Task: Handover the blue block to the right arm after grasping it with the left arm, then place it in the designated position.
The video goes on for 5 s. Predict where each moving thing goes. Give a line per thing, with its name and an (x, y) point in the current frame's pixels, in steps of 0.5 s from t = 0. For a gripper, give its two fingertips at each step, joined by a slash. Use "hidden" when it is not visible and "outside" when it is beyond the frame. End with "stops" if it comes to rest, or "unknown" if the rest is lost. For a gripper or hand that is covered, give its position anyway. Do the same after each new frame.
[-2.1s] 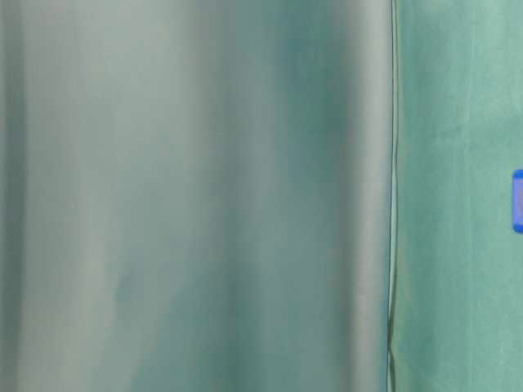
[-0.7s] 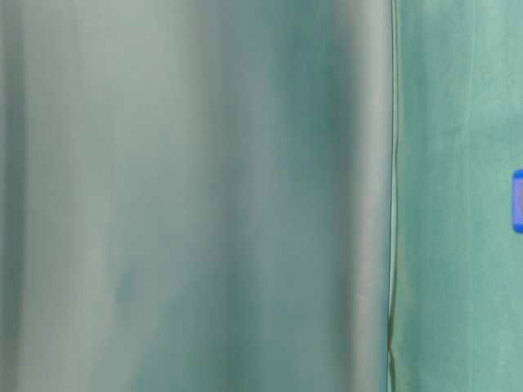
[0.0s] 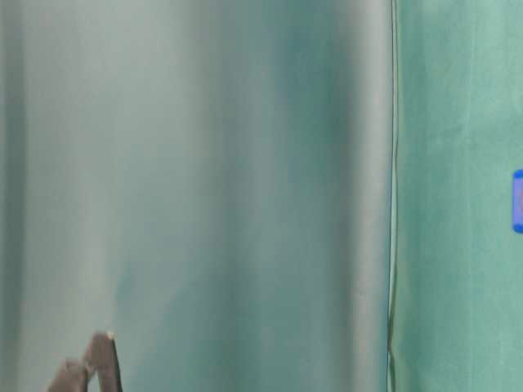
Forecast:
robot's left gripper: (94, 332)/(56, 363) (100, 194)/(63, 185) (139, 173)/(114, 159) (231, 177)/(226, 161) (273, 187)/(281, 173) (271, 185)/(279, 171) (269, 183)/(277, 169) (324, 183)/(348, 169) (431, 175)/(487, 159) (508, 192)/outside outside

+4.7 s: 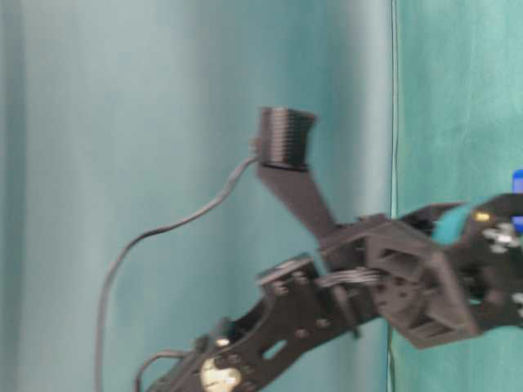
blue block: (519, 201) (519, 201) (521, 203) (495, 202) (424, 194) (318, 182) (238, 184) (138, 191) (66, 201) (47, 209) (47, 209)
robot's left gripper: outside outside outside outside (400, 182)/(420, 176) (296, 176)/(303, 170) (260, 172)/(262, 165) (161, 180)/(148, 176) (63, 193)/(38, 192) (68, 195)/(44, 194) (68, 195)/(44, 195)

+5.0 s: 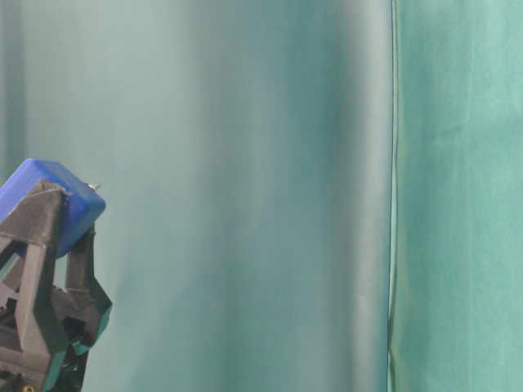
robot's right gripper: outside outside outside outside outside outside outside outside outside (69, 62)/outside (74, 182)/outside

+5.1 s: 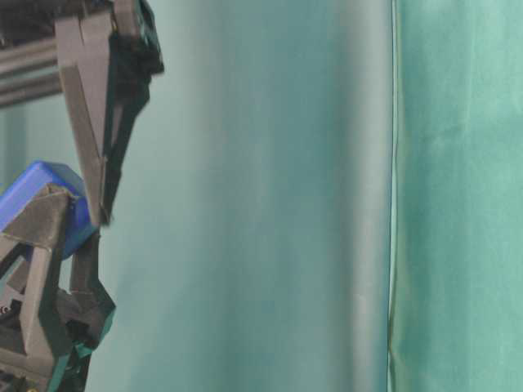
blue block: (47, 211) (46, 212) (56, 210) (59, 210) (63, 209) (67, 208) (65, 187) (65, 184) (72, 184) (76, 172) (79, 167)
robot's left gripper: (73, 197)/(50, 197) (76, 197)/(53, 197) (80, 198)/(57, 197) (85, 199)/(63, 199) (92, 202)/(42, 204) (73, 217)/(17, 223) (79, 275)/(24, 301) (71, 295)/(13, 327) stops
robot's right gripper: (73, 195)/outside (74, 207)/outside (95, 209)/(5, 230) (96, 208)/(6, 230) (99, 208)/(10, 230) (100, 208)/(10, 229) (95, 183)/(7, 205) (96, 182)/(8, 204) (74, 179)/(20, 204) (34, 172)/(57, 190) (40, 171)/(65, 185)

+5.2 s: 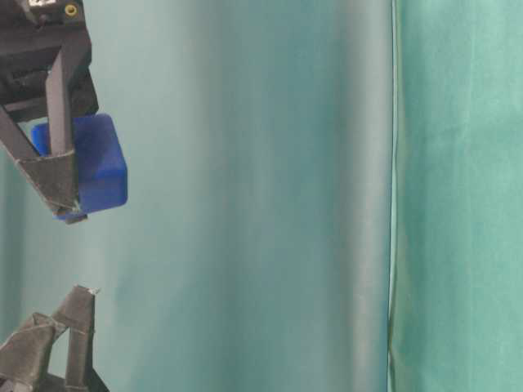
blue block: (80, 167) (80, 167) (107, 155) (161, 130) (198, 109) (221, 109) (298, 128) (396, 155) (497, 193) (517, 217) (518, 220)
robot's right gripper: (40, 171)/(65, 185) (40, 171)/(65, 186) (65, 169)/(88, 180) (175, 142)/(186, 140) (193, 136)/(201, 132) (217, 142)/(221, 137) (273, 168)/(269, 161) (423, 215)/(397, 205) outside/(498, 250) outside/(515, 254) outside/(517, 254)

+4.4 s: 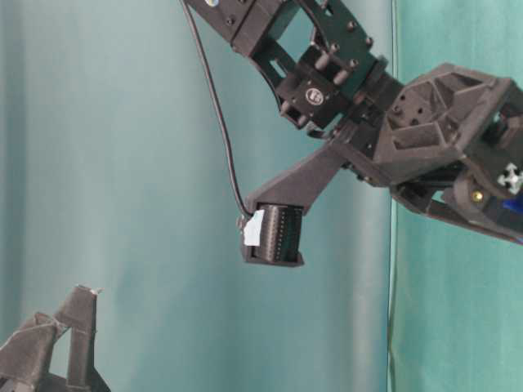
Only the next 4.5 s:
robot's right gripper: outside/(515, 254) outside/(515, 254) outside/(501, 248) outside/(491, 250) (445, 273)/(409, 243) (294, 211)/(283, 190) (266, 186)/(261, 170) (198, 128)/(210, 130) (147, 72)/(166, 93) (126, 49)/(148, 76)

